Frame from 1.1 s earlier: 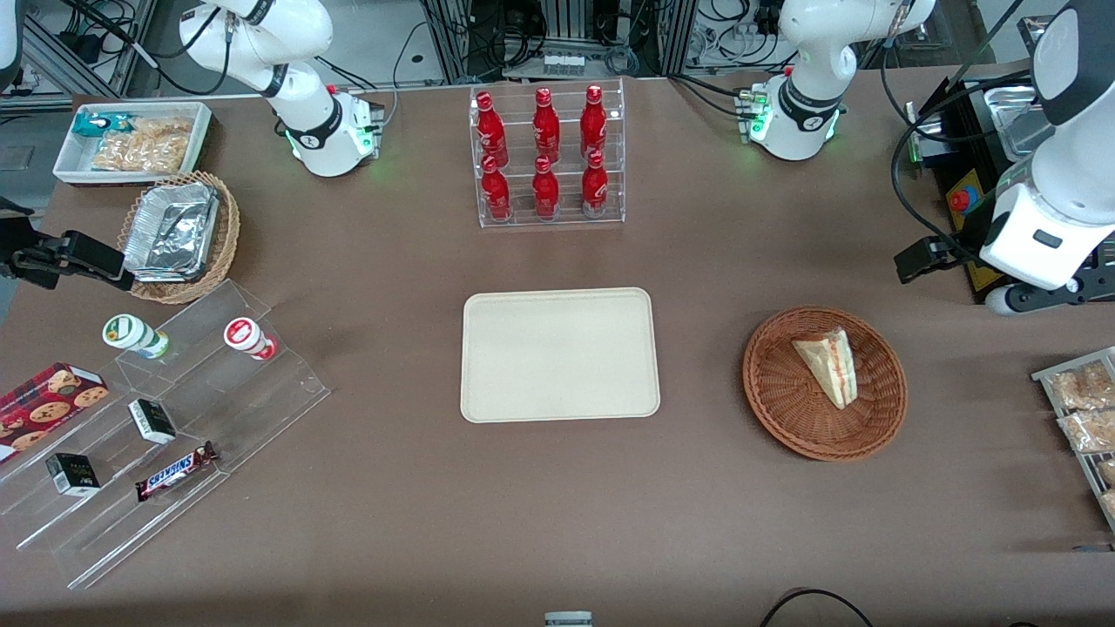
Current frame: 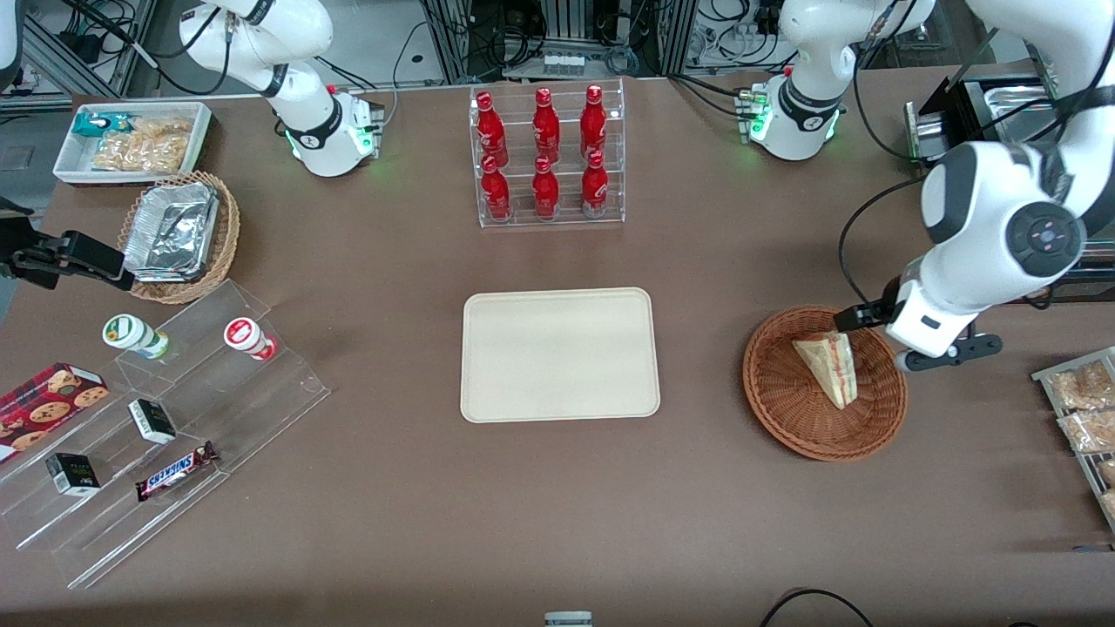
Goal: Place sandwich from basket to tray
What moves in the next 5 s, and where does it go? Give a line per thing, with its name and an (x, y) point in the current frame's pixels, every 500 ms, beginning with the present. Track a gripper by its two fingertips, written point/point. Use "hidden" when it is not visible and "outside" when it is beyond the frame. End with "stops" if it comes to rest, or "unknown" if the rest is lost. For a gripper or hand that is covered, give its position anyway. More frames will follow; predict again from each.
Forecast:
wrapped triangular sandwich: (829, 366) (829, 366) (829, 366) (829, 366) (809, 372) (782, 379) (667, 369) (604, 364) (565, 358) stops
gripper: (844, 327)/(897, 314) (821, 342)/(865, 320) (820, 362)/(857, 335) (813, 361)/(839, 340) (829, 360)/(837, 355) (788, 356)/(796, 354) (660, 333)/(668, 332) (592, 329)/(599, 329) (560, 325)/(567, 324) (556, 352)/(578, 348) (558, 368)/(607, 353)

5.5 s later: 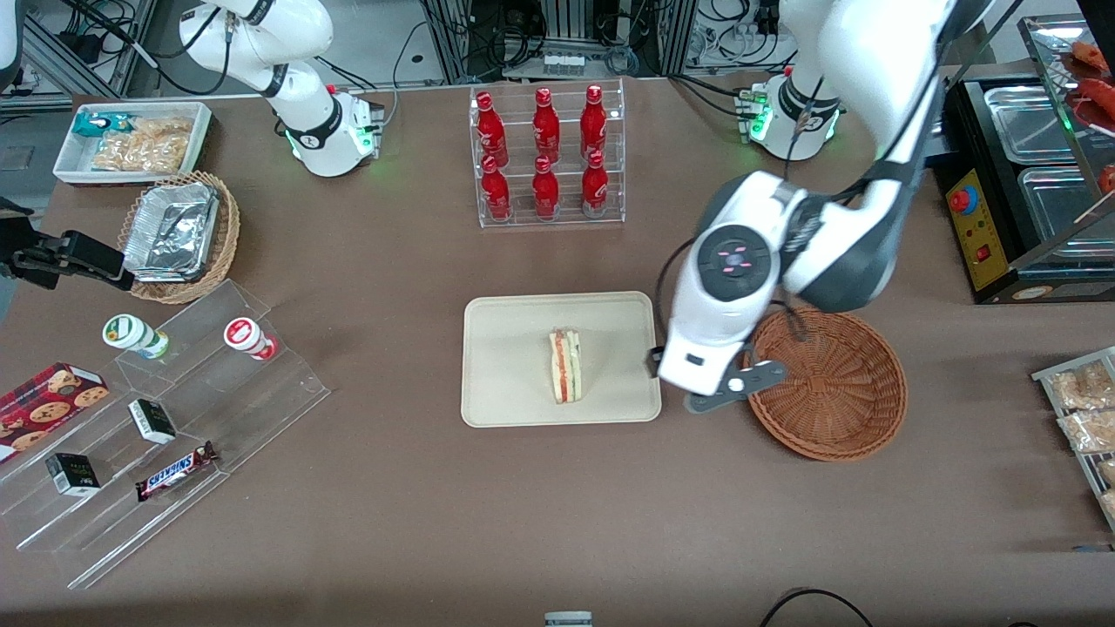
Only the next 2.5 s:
gripper: (670, 371)/(723, 349) (842, 293)/(907, 273) (894, 261)/(963, 241) (904, 261)/(972, 242) (930, 260)/(1001, 249) (926, 260)/(996, 250)

